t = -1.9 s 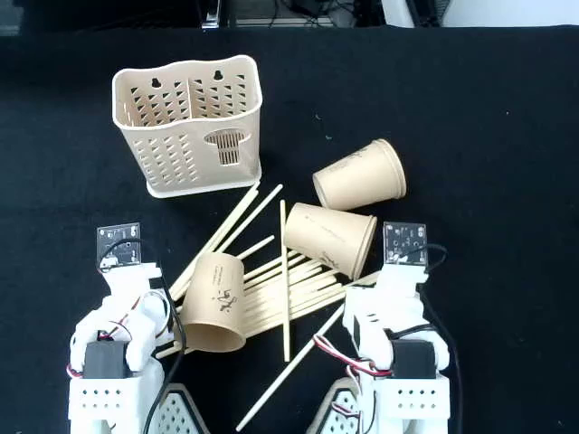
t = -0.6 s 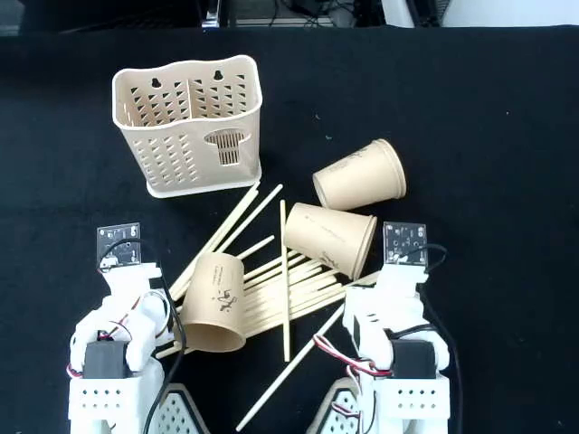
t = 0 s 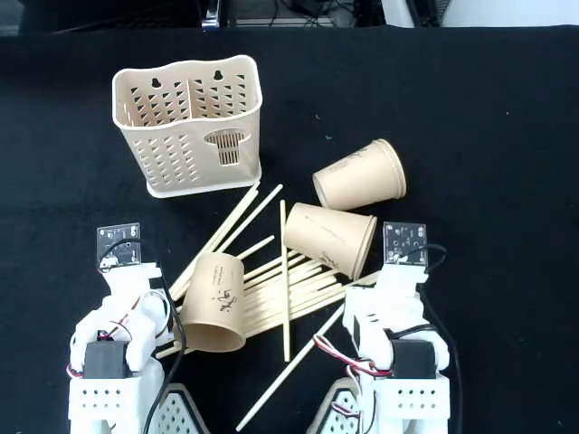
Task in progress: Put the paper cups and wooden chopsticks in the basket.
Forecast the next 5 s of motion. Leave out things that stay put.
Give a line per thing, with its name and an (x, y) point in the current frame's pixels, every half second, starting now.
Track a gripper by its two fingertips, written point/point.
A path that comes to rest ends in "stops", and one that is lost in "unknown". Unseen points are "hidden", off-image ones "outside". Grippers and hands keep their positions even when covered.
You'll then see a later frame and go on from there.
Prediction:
brown paper cup: (329, 240) (323, 227) (316, 213) stops
brown paper cup: (361, 176) (355, 164) (349, 151) stops
right gripper: (373, 305)/(379, 305) (347, 275)/(354, 274) (322, 246)/(329, 243) (317, 235)/(339, 229) (296, 249)/(335, 241) (291, 254)/(321, 246) (318, 240)/(333, 236) (331, 229)/(345, 225) (312, 226)/(346, 217) (311, 235)/(344, 226) (310, 244)/(342, 235)

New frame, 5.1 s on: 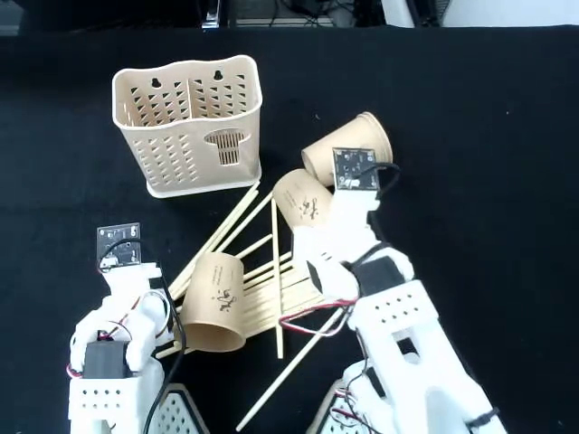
brown paper cup: (316, 214) (315, 214) (358, 205) (430, 202) (463, 238) (474, 239) (466, 219) (462, 212) stops
brown paper cup: (349, 151) (349, 151) (353, 148) (357, 146) (358, 146) (358, 146) (358, 146) (358, 146) (358, 146) (358, 146) (342, 170)
right gripper: (309, 246)/(342, 237) (313, 251)/(327, 247) (346, 240)/(355, 237) (411, 229)/(419, 227) (470, 253)/(477, 252) (483, 256)/(489, 255) (464, 242)/(471, 240) (451, 229)/(474, 220) (415, 152)/(441, 145) (384, 106)/(409, 100) (365, 134)/(381, 119)

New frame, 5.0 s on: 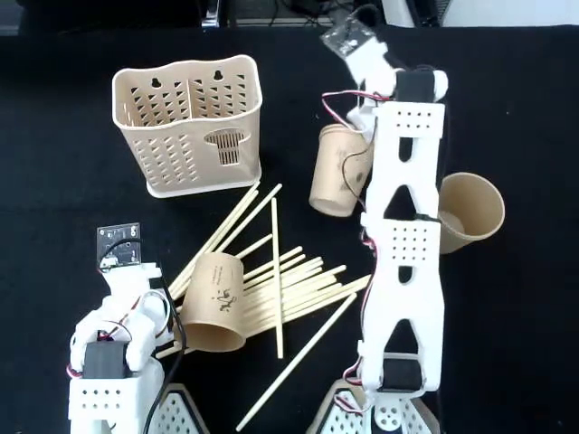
brown paper cup: (342, 170) (341, 173) (340, 175) (340, 175) (337, 182) (338, 187) (343, 191) (347, 189) (381, 158) (415, 174) (450, 189)
right gripper: (365, 134)/(381, 119) (359, 148)/(373, 131) (353, 160)/(367, 140) (351, 158)/(363, 139) (354, 160)/(361, 148) (359, 167)/(364, 159) (359, 181)/(364, 174) (351, 192)/(357, 184) (382, 170)/(388, 163) (417, 184)/(424, 177) (453, 198)/(459, 191)

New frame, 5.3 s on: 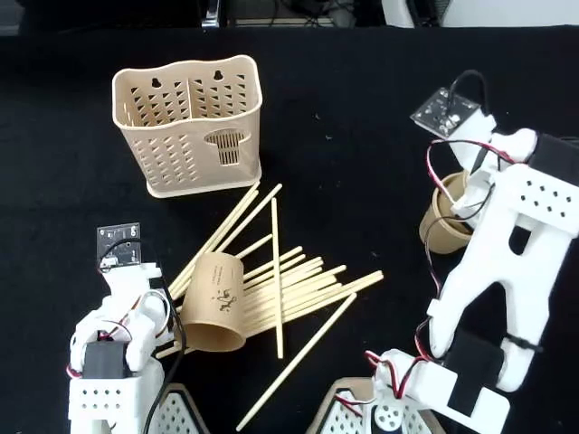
brown paper cup: (214, 303) (214, 303) (214, 303) (214, 303) (214, 303) (214, 303) (214, 310) (226, 306) (329, 203) (427, 190) (491, 184)
right gripper: (474, 206)/(480, 199) (470, 213)/(483, 199) (443, 215)/(461, 199) (309, 300)/(323, 279) (271, 318)/(282, 295) (233, 335)/(242, 310) (228, 325)/(230, 309) (251, 295)/(247, 288) (358, 212)/(363, 204) (457, 194)/(464, 190) (523, 182)/(532, 182)

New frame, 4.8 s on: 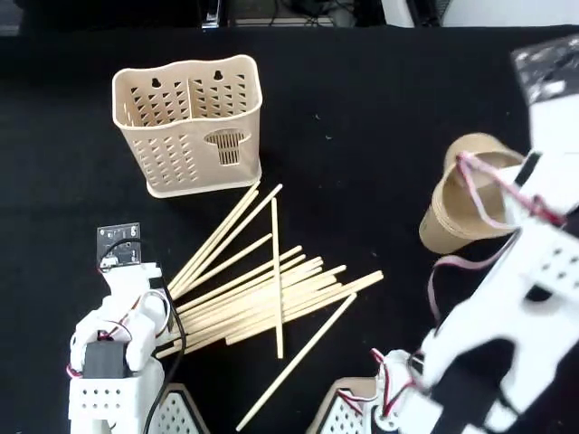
brown paper cup: (485, 183) (491, 192) (476, 216) (471, 214) (468, 204) (467, 205) (467, 207) (463, 211) (466, 208) stops
right gripper: (517, 183)/(525, 182) (525, 190)/(533, 190) (510, 215)/(518, 215) (502, 218)/(514, 218) (496, 217)/(523, 217) (479, 218)/(509, 218) (458, 229)/(480, 231) (461, 219)/(469, 220) (478, 185)/(486, 185) (495, 150)/(502, 150) (497, 164)/(504, 165)

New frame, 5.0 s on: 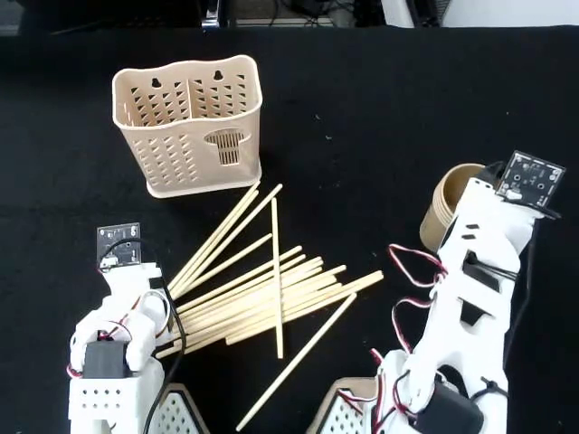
wooden chopstick: (202, 280) (202, 280) (202, 280) (202, 280) (202, 280) (202, 280) (202, 280) (202, 280) (202, 280) (191, 287) (170, 300)
wooden chopstick: (219, 249) (219, 249) (219, 249) (219, 249) (219, 249) (219, 249) (219, 249) (219, 249) (219, 249) (213, 251) (200, 255)
left gripper: (138, 318)/(145, 318) (138, 318)/(145, 318) (138, 318)/(145, 318) (138, 318)/(145, 318) (138, 318)/(145, 318) (138, 318)/(145, 318) (80, 313)/(86, 311) (80, 320)/(86, 318) (87, 327)/(93, 325) stops
right gripper: (497, 164)/(504, 165) (500, 160)/(508, 161) (463, 155)/(471, 155) (425, 149)/(434, 149) (366, 213)/(374, 211) (327, 246)/(342, 240) (299, 271)/(323, 255) (289, 298)/(318, 276) (271, 304)/(302, 279) (274, 298)/(297, 278) (286, 290)/(298, 279)

